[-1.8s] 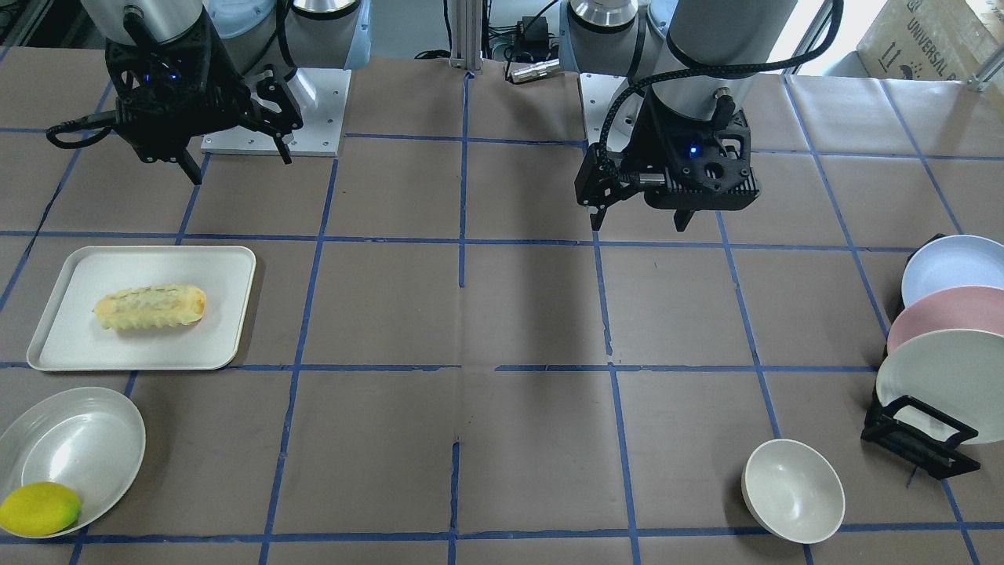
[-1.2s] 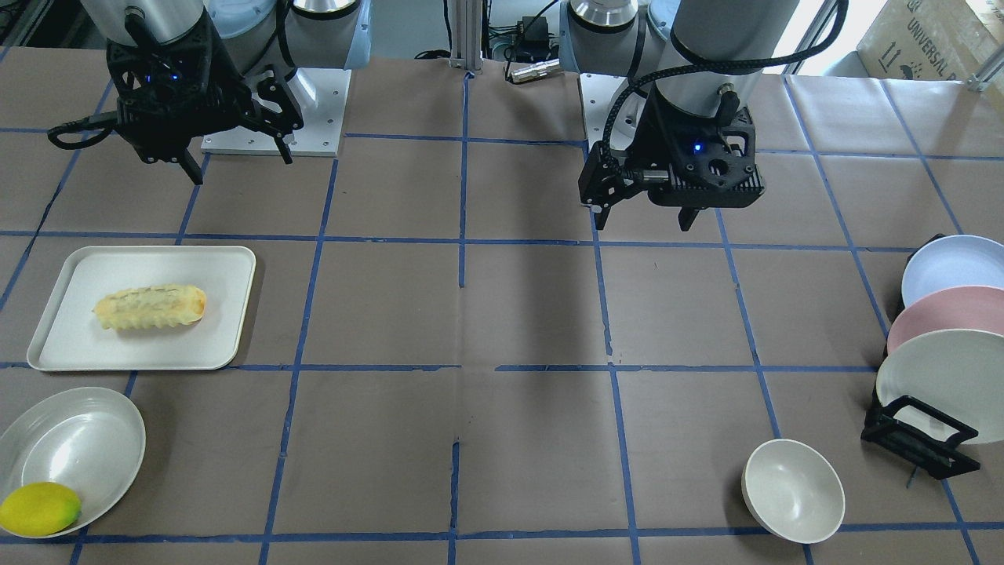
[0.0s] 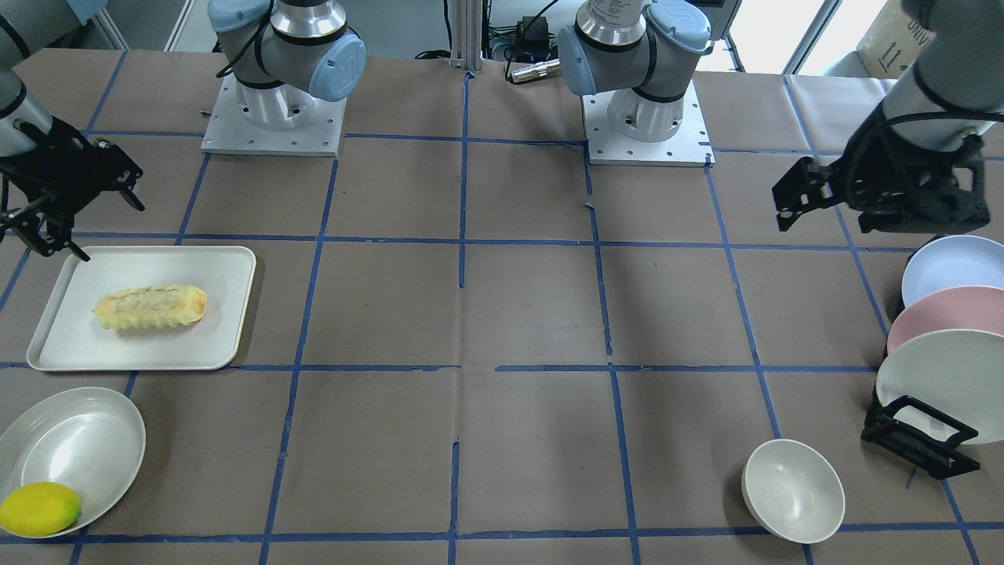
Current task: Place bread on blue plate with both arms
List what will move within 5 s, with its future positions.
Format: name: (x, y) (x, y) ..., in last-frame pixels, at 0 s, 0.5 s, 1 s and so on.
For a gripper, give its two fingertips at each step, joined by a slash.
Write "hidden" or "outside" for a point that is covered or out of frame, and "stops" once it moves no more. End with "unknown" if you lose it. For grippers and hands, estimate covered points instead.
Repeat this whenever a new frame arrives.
yellow bread: (151, 306) (151, 306) (151, 306) (151, 306) (145, 303) (104, 283) (70, 259) (60, 221) (60, 214) stops
robot's left gripper: (862, 227)/(787, 225) (1002, 209)/(934, 201) outside outside outside outside outside outside outside stops
robot's right gripper: (140, 211)/(89, 256) (142, 273)/(100, 318) (158, 297)/(118, 343) (178, 299)/(142, 343) (168, 310)/(149, 329) (126, 301)/(120, 306) (63, 261)/(58, 265) (50, 224)/(44, 228) (60, 217)/(55, 222) stops

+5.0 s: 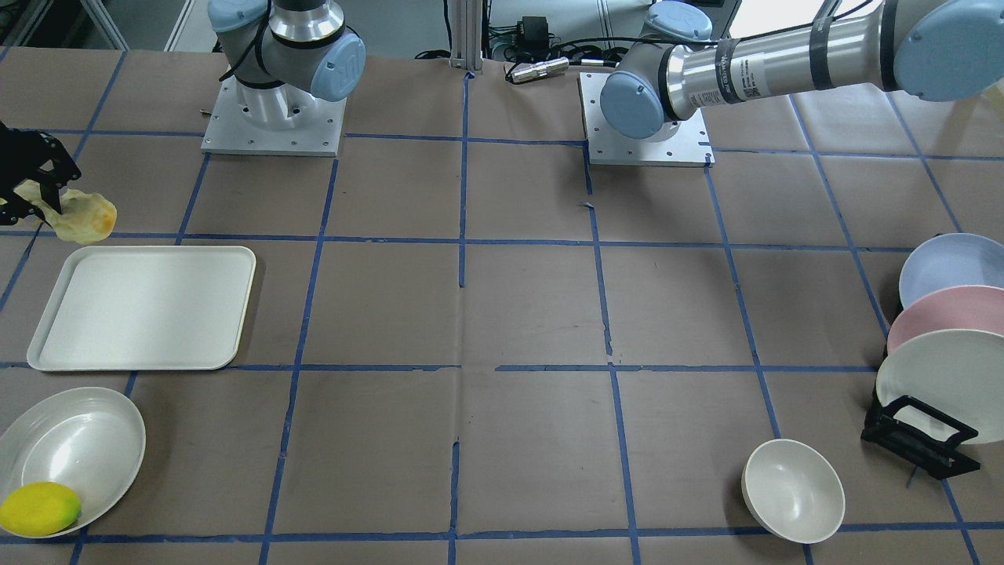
yellow bread: (66, 212) (67, 212) (69, 211) (93, 200) (116, 188) (152, 176) (196, 163) (212, 159) (216, 160) (246, 196) (286, 246)
blue plate: (959, 278) (959, 278) (960, 276) (977, 254) (994, 232) (960, 219) (891, 214) (767, 248) (615, 303) (548, 330) (510, 348)
robot's left gripper: outside outside/(1002, 306) outside outside outside outside (977, 223)/(974, 221) (815, 298)/(812, 296) (668, 331)/(665, 330) (573, 346)/(570, 345) (541, 352)/(535, 353)
robot's right gripper: (61, 218)/(55, 222) (62, 218)/(57, 222) (62, 218)/(57, 222) (63, 213)/(57, 218) (107, 197)/(101, 202) (143, 183)/(137, 187) (199, 166)/(193, 171) (224, 165)/(218, 169) (222, 166)/(216, 170) (223, 182)/(217, 186) (263, 240)/(257, 245)

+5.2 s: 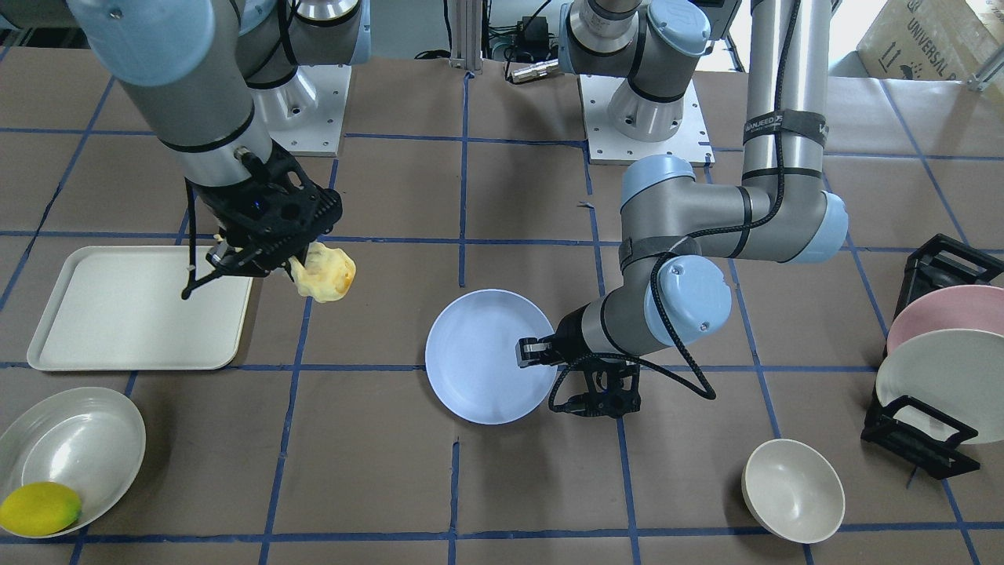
yellow bread: (304, 268) (366, 300) (428, 331) (455, 342) (473, 347) (492, 352) stops
robot's left gripper: (546, 359)/(523, 361) (582, 361)/(527, 363) (662, 347)/(604, 347) (730, 314)/(664, 313) (730, 283)/(655, 278) (725, 279)/(648, 272) (717, 264)/(640, 260) (716, 244)/(640, 242) (715, 240)/(639, 238) stops
robot's right gripper: (301, 270)/(295, 274) (378, 324)/(374, 328) (442, 346)/(438, 350) (500, 345)/(494, 350) (522, 329)/(493, 353) (440, 311)/(388, 349) (271, 222)/(199, 267) (211, 145)/(137, 187) (229, 126)/(160, 167) (228, 138)/(150, 156) (221, 140)/(142, 152)

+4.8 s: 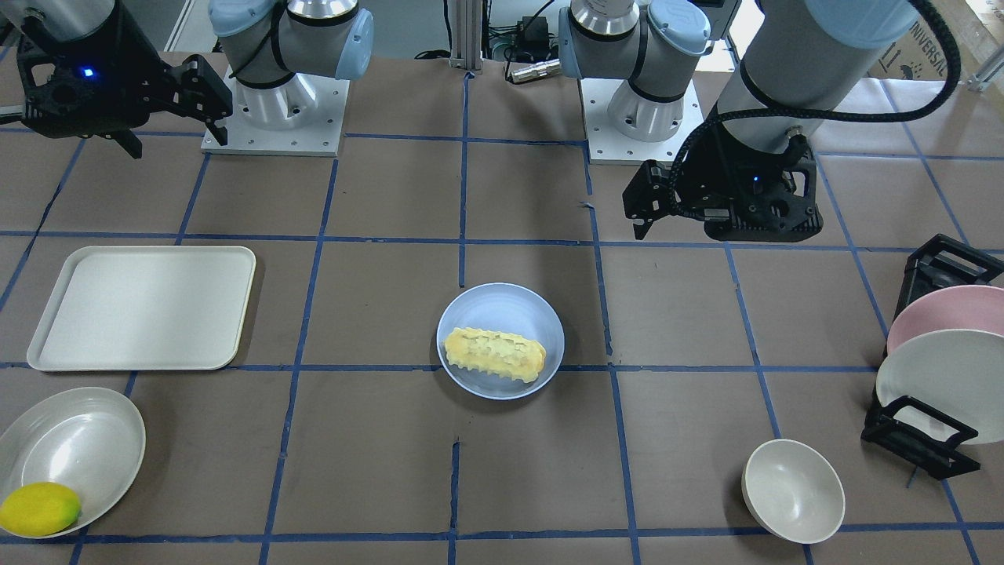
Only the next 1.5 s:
robot's right gripper: (223, 140)/(144, 152) (210, 153)/(128, 165) (264, 154)/(184, 171) (283, 154)/(206, 172)

